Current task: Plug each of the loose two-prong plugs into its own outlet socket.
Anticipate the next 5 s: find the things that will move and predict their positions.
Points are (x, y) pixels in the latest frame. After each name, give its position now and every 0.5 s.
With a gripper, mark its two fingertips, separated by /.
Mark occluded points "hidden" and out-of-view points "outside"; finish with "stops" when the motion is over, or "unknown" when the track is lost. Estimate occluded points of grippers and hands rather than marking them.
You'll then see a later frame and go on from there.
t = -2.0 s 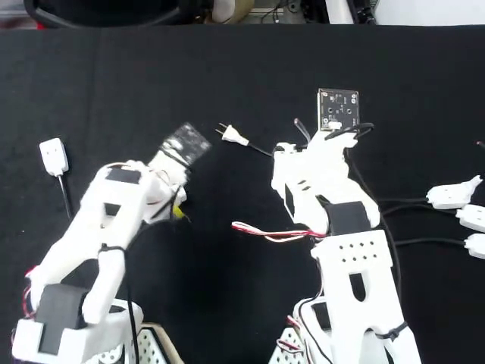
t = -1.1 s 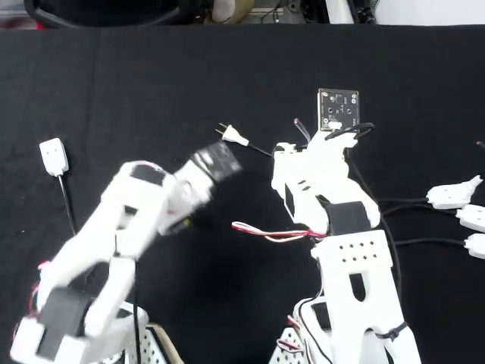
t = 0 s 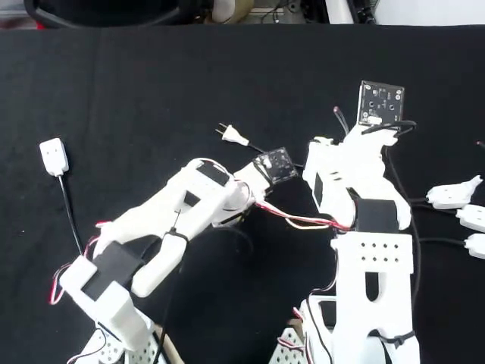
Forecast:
white outlet socket with black cord: hidden hidden (247, 223) (242, 224) (242, 224) (242, 224) (242, 224) (241, 225) (240, 226) (333, 233) (402, 239)
white two-prong plug with black cord: (324, 143) (330, 142) (339, 145) hidden hidden hidden hidden hidden hidden hidden hidden
left gripper: (236, 227)/(230, 215) (238, 234)/(226, 214) (221, 231)/(202, 211) (142, 203)/(112, 198) (124, 222)/(106, 218) stops
right gripper: (318, 150)/(327, 140) (324, 150)/(332, 141) (320, 167)/(329, 157) (268, 224)/(272, 213) (264, 226)/(269, 215) (264, 226)/(269, 215) (264, 227)/(268, 215) (263, 226)/(267, 215) (262, 226)/(266, 215) (352, 236)/(358, 225) (421, 244)/(427, 234)

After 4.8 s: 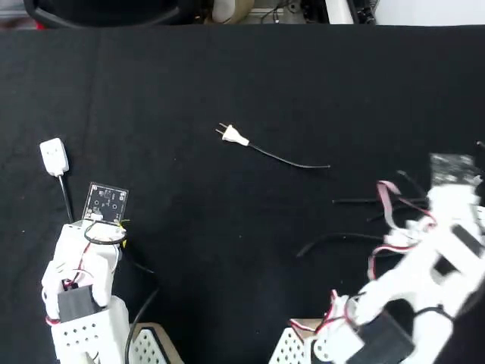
white outlet socket with black cord: (402, 239) hidden hidden (474, 247) (474, 259) (473, 265) stops
white two-prong plug with black cord: (234, 136) (234, 136) (234, 136) (234, 136) (234, 136) (234, 136) (234, 135) (234, 135) (233, 138) (232, 141) (252, 155)
right gripper: (421, 244)/(427, 234) outside outside (359, 158)/(378, 150) (295, 153)/(312, 140) (257, 152)/(272, 137) (261, 155)/(272, 143) (273, 155)/(280, 147) (292, 161)/(299, 153) (311, 166)/(318, 159) (333, 164)/(339, 158)

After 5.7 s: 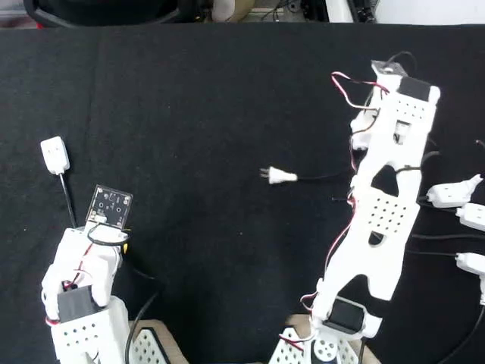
white two-prong plug with black cord: (280, 176) (269, 183) (261, 185) (254, 186) (254, 186) (254, 186) (253, 186) (250, 186) hidden (231, 164) (219, 165)
left gripper: (125, 232)/(108, 226) (125, 232)/(109, 226) (126, 233)/(109, 226) (126, 233)/(110, 227) (126, 233)/(110, 227) (126, 233)/(110, 227) (127, 235)/(111, 228) (127, 235)/(111, 228) (127, 235)/(111, 228) (123, 235)/(111, 229) (134, 231)/(119, 225)
right gripper: (364, 162)/(371, 157) (328, 154)/(337, 150) (301, 151)/(312, 149) (274, 149)/(287, 149) (259, 162)/(276, 166) (244, 174)/(266, 182) (246, 176)/(263, 185) (246, 177)/(259, 185) (242, 170)/(254, 175) (233, 169)/(244, 167) (213, 167)/(227, 162)

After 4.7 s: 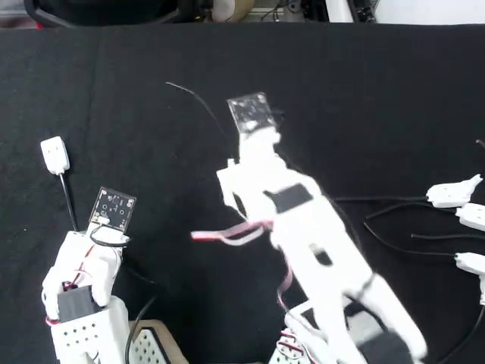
white two-prong plug with black cord: (231, 164) (213, 166) (207, 177) (200, 194) (194, 210) (190, 218) (188, 220) (188, 220) (202, 210) (225, 194) (240, 187)
left gripper: (121, 234)/(111, 229) (141, 229)/(124, 223) (187, 241)/(171, 229) (194, 236)/(181, 224) (186, 223)/(174, 214) (177, 213)/(164, 208) (174, 212)/(160, 207) (168, 210)/(151, 204) (128, 202)/(105, 198) (78, 193)/(52, 195) (61, 176)/(35, 185)
right gripper: (229, 170)/(240, 165) (205, 165)/(220, 160) (198, 174)/(214, 170) (191, 193)/(206, 186) (184, 210)/(198, 201) (182, 219)/(193, 209) (181, 223)/(193, 212) (182, 226)/(195, 216) (196, 217)/(210, 207) (220, 202)/(233, 194) (234, 195)/(247, 188)

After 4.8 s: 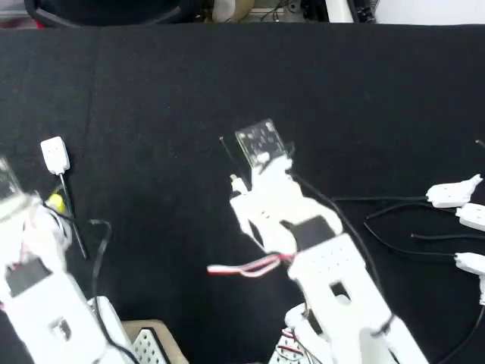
white two-prong plug with black cord: (239, 186) (240, 189) (240, 189) (240, 189) (241, 188) (256, 182) (265, 177) (267, 176) (271, 173) stops
left gripper: (59, 190)/(33, 199) (63, 155)/(38, 165) (68, 148)/(43, 159) (74, 151)/(52, 158) (93, 160)/(75, 162) (121, 176)/(106, 172) (150, 213)/(138, 205) (168, 244)/(156, 232) (176, 250)/(161, 233) (191, 263)/(168, 237) (185, 259)/(161, 233)
right gripper: (234, 194)/(246, 187) (235, 196)/(247, 190) (235, 196)/(247, 190) (235, 196)/(247, 189) (235, 196)/(248, 189) (250, 189)/(262, 182) (260, 185)/(272, 178) (261, 184)/(274, 177) (266, 180)/(278, 174) stops

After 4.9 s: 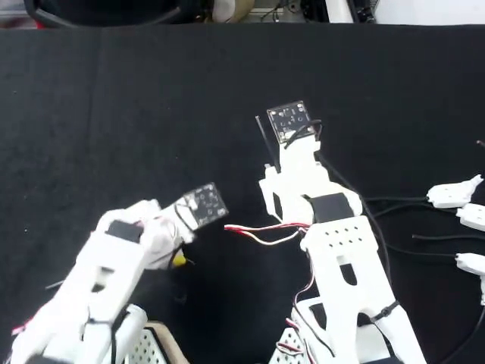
white two-prong plug with black cord: (271, 173) (271, 173) (271, 173) (271, 173) (271, 173) (271, 173) (271, 173) (264, 181) (265, 186) (279, 185) (292, 183)
white outlet socket with black cord: hidden hidden (165, 237) (166, 236) (167, 234) (167, 234) hidden hidden (156, 217) hidden hidden
left gripper: (186, 262)/(161, 234) (181, 251)/(160, 229) (177, 240)/(159, 224) (173, 230)/(159, 216) (165, 238)/(152, 222) (184, 281)/(172, 263) (172, 252)/(160, 236) (155, 239)/(144, 226) (156, 234)/(146, 222) (186, 234)/(178, 222) (217, 234)/(209, 222)
right gripper: (266, 180)/(278, 174) (266, 180)/(278, 174) (266, 180)/(278, 174) (266, 180)/(278, 174) (266, 180)/(278, 174) (266, 180)/(278, 174) (266, 180)/(278, 174) (259, 188)/(271, 181) (259, 193)/(271, 187) (273, 192)/(285, 185) (287, 190)/(299, 183)

